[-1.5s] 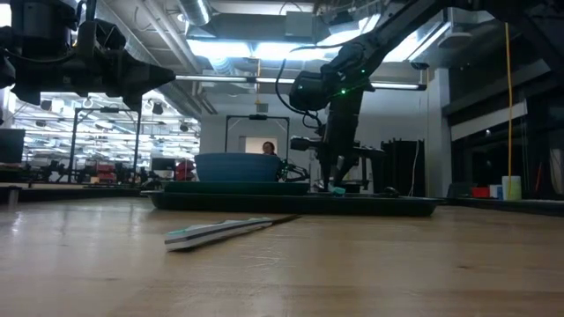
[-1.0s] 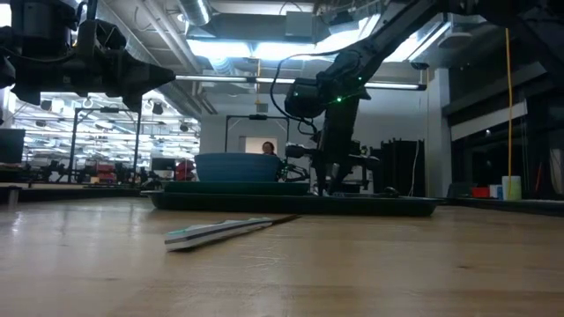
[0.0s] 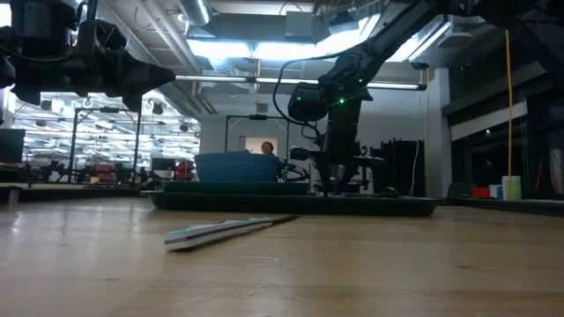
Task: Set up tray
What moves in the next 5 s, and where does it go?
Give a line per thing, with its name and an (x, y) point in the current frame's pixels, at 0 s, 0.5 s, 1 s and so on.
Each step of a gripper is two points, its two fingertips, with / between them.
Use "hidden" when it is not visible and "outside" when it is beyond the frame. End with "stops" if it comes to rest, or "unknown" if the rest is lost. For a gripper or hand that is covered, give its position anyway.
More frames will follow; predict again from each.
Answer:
robot's left gripper: (174, 76)/(174, 76) (174, 78)/(174, 78) (174, 79)/(174, 78) (168, 75)/(168, 74) (175, 76)/(174, 76) (200, 95)/(200, 95) (204, 133)/(204, 133) (210, 115)/(211, 115) (237, 144)/(238, 144) (232, 150)/(233, 150) (244, 147)/(244, 147)
robot's right gripper: (325, 200)/(332, 201) (323, 200)/(334, 202) (320, 176)/(331, 178) (333, 97)/(337, 98) (343, 110)/(344, 110) (340, 119)/(341, 120) (354, 139)/(355, 139) (354, 143)/(355, 143) (355, 144)/(356, 144) (348, 136)/(349, 137) (348, 139)/(348, 139)

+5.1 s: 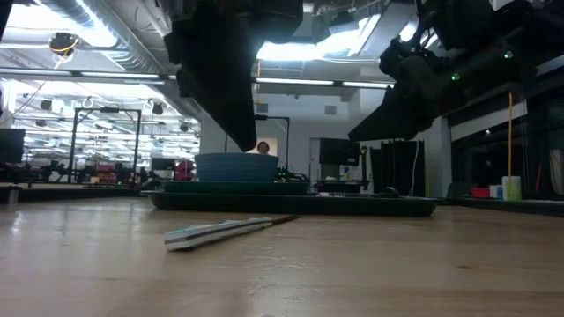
knife with white striped handle: (226, 231) (226, 231) (226, 231) (226, 231) (226, 231) (223, 228) (234, 227) (209, 196) (219, 140) (235, 85) (244, 62)
robot's left gripper: (248, 146)/(248, 146) (235, 146)/(245, 140) (226, 152)/(252, 135) (222, 216)/(251, 207) (199, 247)/(224, 248) (176, 251)/(185, 256) (175, 251)/(178, 253) (162, 199)/(164, 200) (181, 127)/(182, 127) (203, 108)/(203, 107) (231, 100)/(231, 99)
robot's right gripper: (348, 138)/(348, 139) (349, 140)/(349, 141) (353, 148)/(353, 149) (353, 149)/(354, 149) (354, 150)/(354, 150) (355, 151)/(355, 152) (360, 158)/(360, 158) (344, 131)/(345, 132) (339, 64)/(338, 66) (369, 27)/(368, 29) (389, 27)/(387, 29)

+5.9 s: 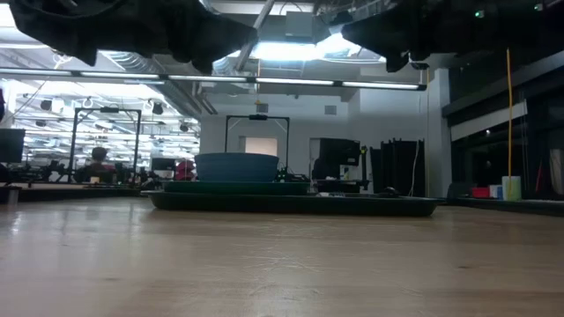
knife with white striped handle: (260, 21) (282, 20) (303, 19) (321, 18) (322, 19) (323, 21) (323, 22) (323, 23) (323, 24) (331, 42) (342, 65)
robot's left gripper: (255, 38)/(255, 36) (274, 41)/(274, 39) (304, 40)/(303, 39) (320, 35)/(320, 34) (321, 38)/(321, 37) (321, 36)/(321, 35) (321, 36)/(321, 35) (321, 36)/(322, 31) (303, 12)/(298, 2) (227, 1)/(226, 0) (197, 15)/(197, 15)
robot's right gripper: (342, 31)/(341, 33) (330, 24)/(329, 30) (326, 10)/(324, 21) (326, 7)/(325, 18) outside/(325, 9) (325, 0)/(323, 10) (324, 7)/(324, 9) (324, 6)/(324, 9) (324, 8)/(324, 10) (323, 47)/(324, 49) (338, 84)/(340, 85)

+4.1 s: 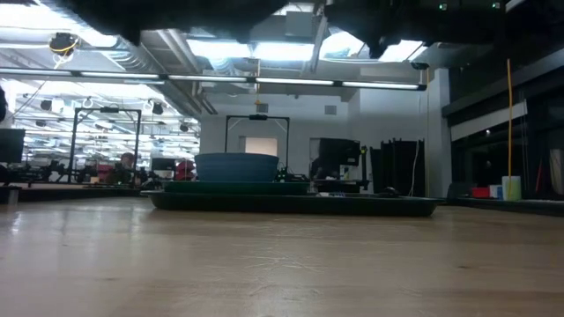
knife with white striped handle: (323, 24) (334, 47) (345, 70) (353, 110) (362, 149) (370, 182) (374, 191) (375, 186) (374, 185) (376, 189) (377, 194)
robot's left gripper: outside (214, 4)/(214, 4) (197, 16)/(196, 16) (197, 15)/(196, 14) (198, 14)/(197, 14) stops
robot's right gripper: (324, 10)/(323, 12) (323, 59)/(324, 60) (343, 84)/(345, 85) (372, 120)/(375, 121) (369, 156)/(373, 158) (358, 182)/(361, 183) (363, 198)/(366, 199) (363, 182)/(365, 183) (368, 185)/(371, 185) (366, 187)/(369, 188) (366, 198)/(370, 199)

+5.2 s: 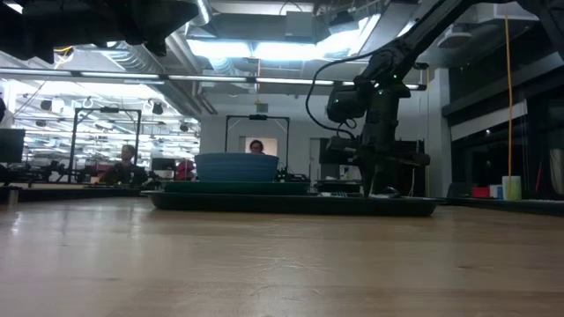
robot's left gripper: (197, 10)/(197, 9) (197, 10)/(197, 9) (197, 10)/(197, 9) (197, 10)/(197, 9) (197, 10)/(197, 9) (194, 5)/(194, 5) (195, 5)/(194, 5) (193, 21)/(193, 21) (179, 32)/(179, 32) (162, 38)/(162, 38) (153, 58)/(153, 58)
robot's right gripper: (366, 198)/(370, 199) (364, 197)/(370, 198) (363, 197)/(370, 198) (363, 197)/(370, 199) (362, 198)/(370, 200) (359, 195)/(368, 197) (372, 161)/(377, 161) (365, 113)/(365, 113) (365, 104)/(365, 105) (371, 123)/(372, 123) (373, 101)/(373, 101)

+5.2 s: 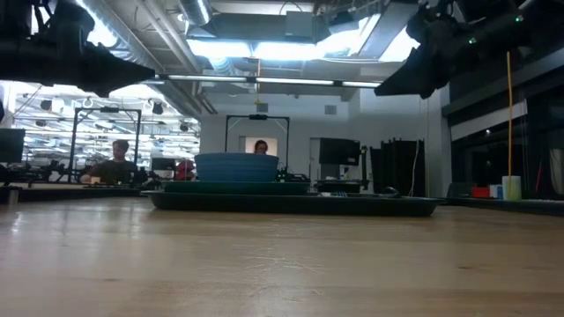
robot's left gripper: (154, 72)/(154, 72) (155, 74)/(155, 74) (157, 84)/(157, 84) stops
robot's right gripper: (374, 93)/(374, 93) (371, 73)/(370, 74) (363, 71)/(362, 71) (392, 55)/(392, 55) (432, 78)/(431, 79) (449, 84)/(448, 84) (452, 83)/(448, 86) stops

